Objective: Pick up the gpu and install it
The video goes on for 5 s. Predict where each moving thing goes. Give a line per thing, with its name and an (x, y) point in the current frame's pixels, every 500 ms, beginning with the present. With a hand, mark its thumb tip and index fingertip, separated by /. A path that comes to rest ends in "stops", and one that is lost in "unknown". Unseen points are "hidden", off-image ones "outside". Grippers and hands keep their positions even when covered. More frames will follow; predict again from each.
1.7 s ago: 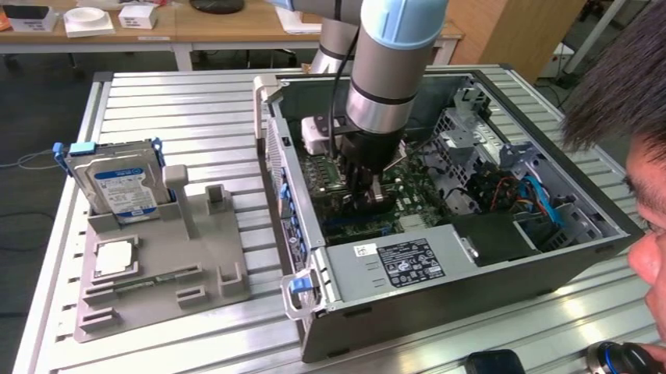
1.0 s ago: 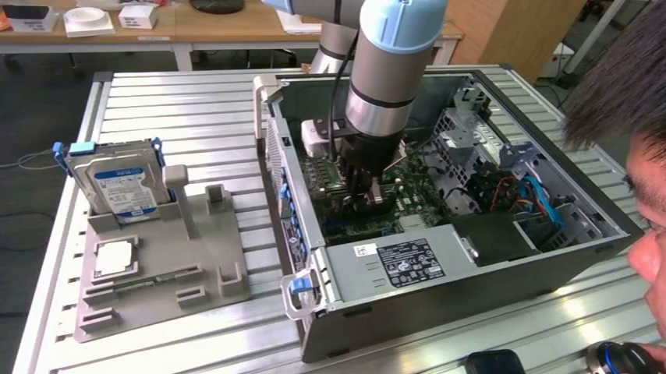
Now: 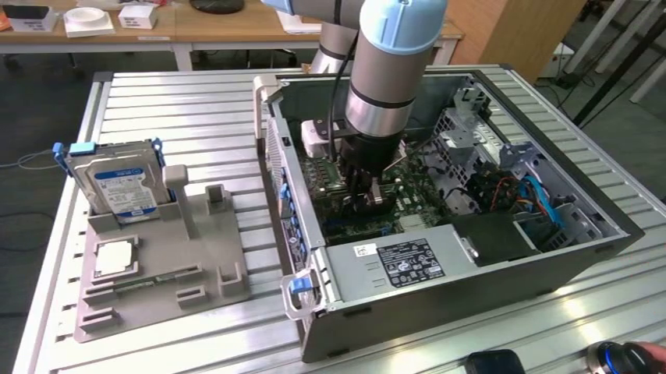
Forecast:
human hand: (661, 369)/(631, 342) (661, 367)/(620, 340) (661, 366)/(615, 339) (661, 366)/(614, 340) (661, 366)/(616, 340) (661, 366)/(619, 340) (661, 367)/(621, 341) (661, 367)/(621, 341) (661, 367)/(625, 341) (661, 367)/(631, 342) (661, 367)/(631, 342)

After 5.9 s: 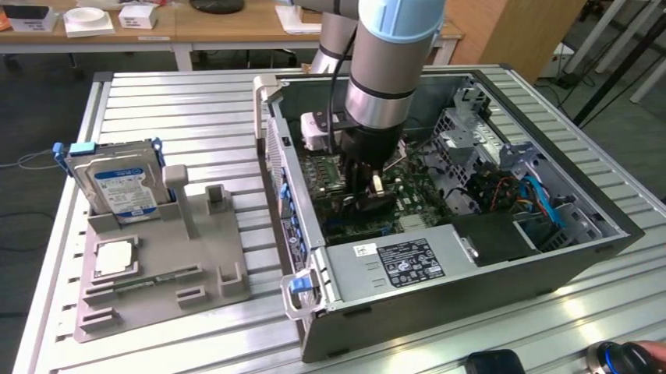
human hand: (661, 367)/(631, 342) (661, 367)/(633, 342) (662, 368)/(635, 343) (662, 368)/(635, 343) (662, 368)/(634, 343) (662, 368)/(633, 343) (660, 365)/(616, 341) (659, 364)/(609, 340) stops

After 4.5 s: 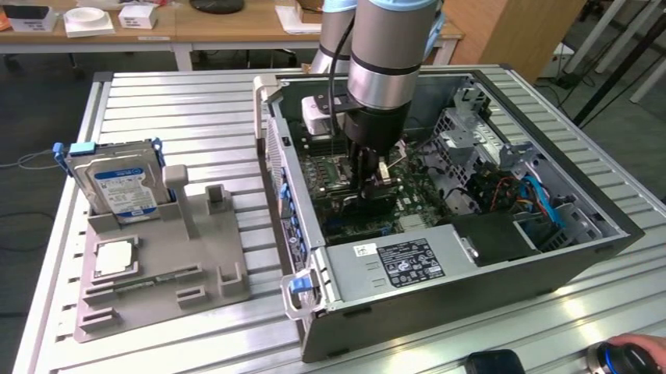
human hand: (659, 363)/(608, 340) (659, 363)/(610, 338) (660, 364)/(614, 338) (661, 367)/(622, 342) (661, 367)/(622, 342) (660, 365)/(617, 341) (659, 363)/(609, 340) (659, 363)/(608, 341) (659, 363)/(608, 341) (659, 363)/(610, 339) (661, 363)/(616, 337)

